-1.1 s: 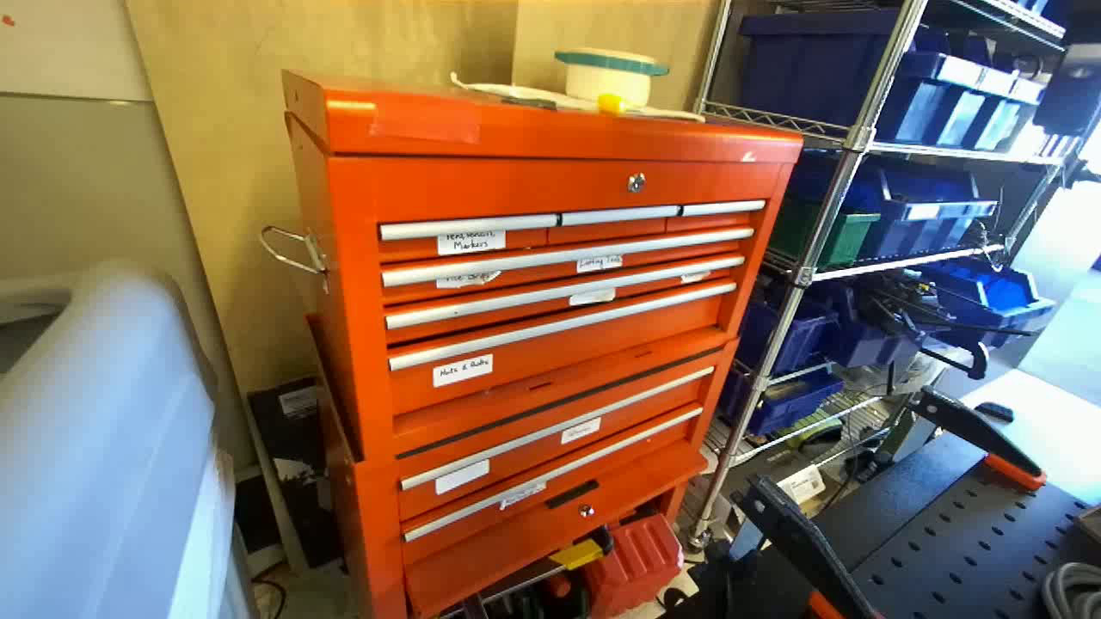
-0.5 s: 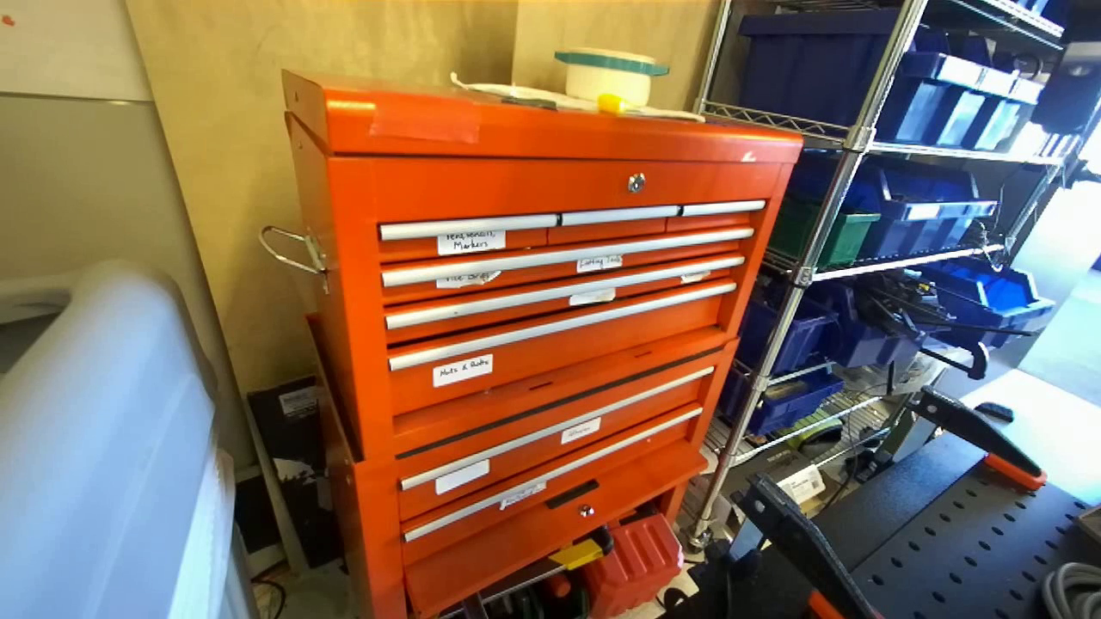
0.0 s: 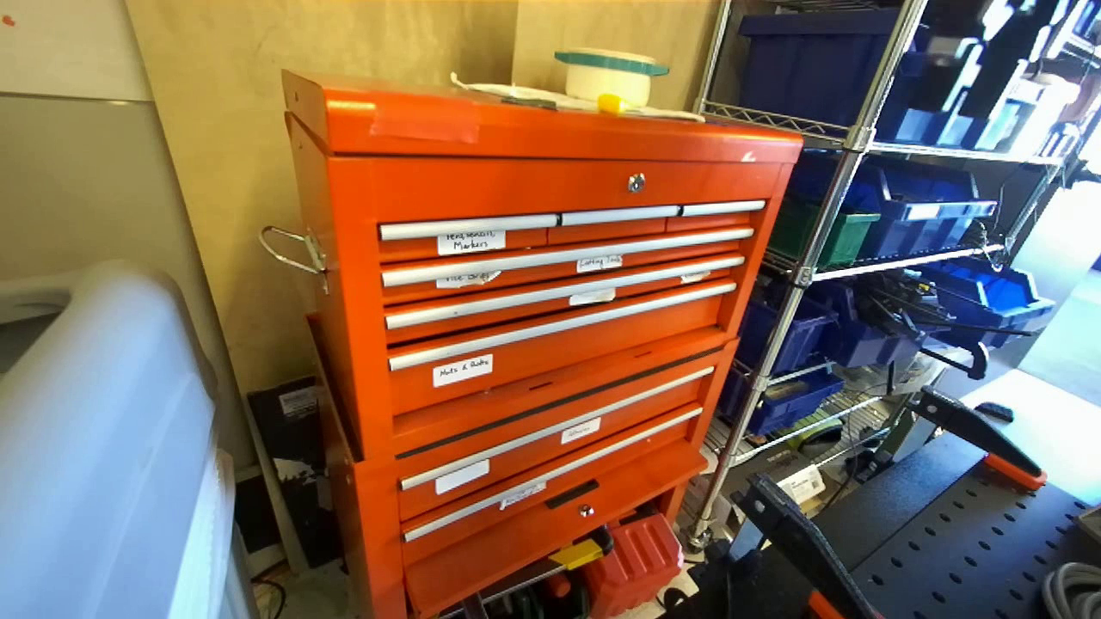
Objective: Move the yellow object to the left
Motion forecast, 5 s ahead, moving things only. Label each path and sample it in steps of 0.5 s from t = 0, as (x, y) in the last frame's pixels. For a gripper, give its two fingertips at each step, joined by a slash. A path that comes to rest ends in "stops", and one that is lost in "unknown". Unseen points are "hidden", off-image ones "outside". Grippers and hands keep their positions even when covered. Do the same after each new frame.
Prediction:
small yellow object: (611, 103) (611, 103) (611, 103) (611, 103) (611, 103) (611, 103) (617, 106) (613, 101) (541, 34) hidden (370, 72)
black robot gripper: (898, 100)/(967, 117) (735, 74)/(826, 94) (668, 75)/(762, 97) (627, 80)/(716, 101) (596, 87)/(683, 109) (590, 88)/(675, 110) (599, 107)/(638, 115) (596, 103)/(627, 108) (523, 37)/(556, 46) outside (346, 76)/(394, 88)

